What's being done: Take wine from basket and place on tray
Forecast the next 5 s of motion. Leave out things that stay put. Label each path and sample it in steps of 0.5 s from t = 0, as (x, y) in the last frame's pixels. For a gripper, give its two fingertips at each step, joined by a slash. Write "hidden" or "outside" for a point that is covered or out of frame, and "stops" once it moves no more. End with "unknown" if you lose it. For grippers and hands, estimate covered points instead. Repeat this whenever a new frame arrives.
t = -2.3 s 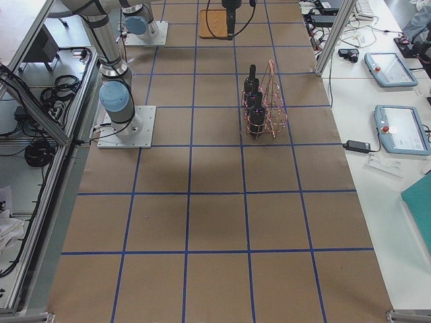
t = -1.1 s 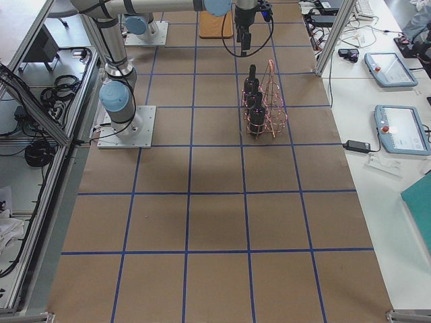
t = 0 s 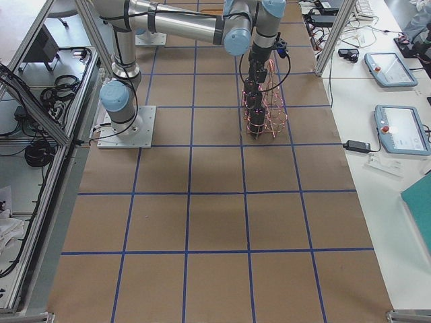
dark wine bottle: (254, 103) (254, 103) (254, 103) (254, 103) (254, 103) (254, 103) (254, 99) (245, 86) (232, 70) (215, 63) (207, 59)
robot's right gripper: (251, 73)/(256, 86) (252, 81)/(256, 90) (256, 84)/(258, 92) (257, 83)/(259, 91) (256, 85)/(258, 90) (256, 85)/(257, 90) (256, 83)/(257, 88) (253, 66)/(254, 71) (233, 47)/(235, 52) (213, 39)/(214, 44) (206, 39)/(206, 44)

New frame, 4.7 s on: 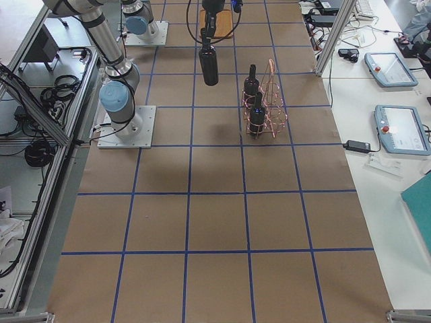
dark wine bottle: (208, 61) (210, 57) (218, 50) (218, 48) (216, 47) (213, 49) (211, 50) stops
robot's left gripper: outside outside outside outside outside outside outside outside outside outside outside/(214, 4)
robot's right gripper: (208, 38)/(208, 43) (209, 37)/(209, 41) (216, 31)/(215, 35) (218, 27)/(216, 30) (214, 30)/(213, 34) (209, 32)/(208, 36) (211, 32)/(210, 36) (212, 31)/(210, 37) (217, 25)/(215, 35) (230, 27)/(232, 38) (233, 30)/(235, 42)

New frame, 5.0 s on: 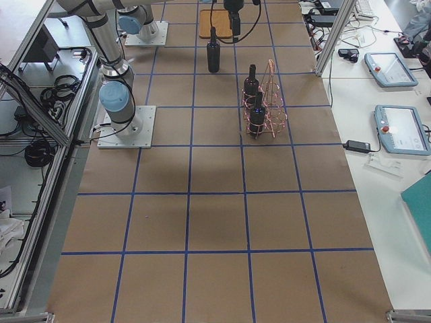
dark wine bottle: (213, 52) (213, 52) (213, 52) (213, 52) (213, 53) (213, 54) (213, 54) (213, 54) (214, 53) (215, 52) (218, 45)
robot's left gripper: outside/(215, 3) (210, 10)/(208, 20) (211, 26)/(209, 36) (211, 31)/(209, 40) (211, 36)/(210, 39) (211, 36)/(211, 37) (212, 31)/(210, 39) (216, 29)/(214, 39) (214, 32)/(212, 41) (213, 36)/(212, 40) (219, 26)/(219, 29)

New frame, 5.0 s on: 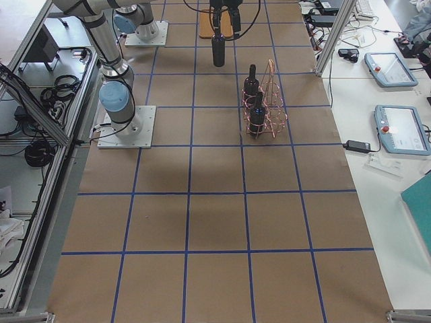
dark wine bottle: (218, 46) (223, 28) (228, 9) (222, 7) (219, 7) (218, 9) stops
robot's left gripper: (218, 27)/(218, 31) (231, 2)/(231, 5) outside outside outside outside outside outside outside outside outside
robot's right gripper: (234, 26)/(237, 39) (233, 27)/(236, 39) (233, 26)/(236, 38) (232, 25)/(236, 38) (231, 25)/(235, 37) (230, 24)/(234, 37) (229, 23)/(233, 36) (228, 23)/(232, 35) (227, 23)/(231, 35) (226, 23)/(230, 35) (223, 24)/(227, 36)

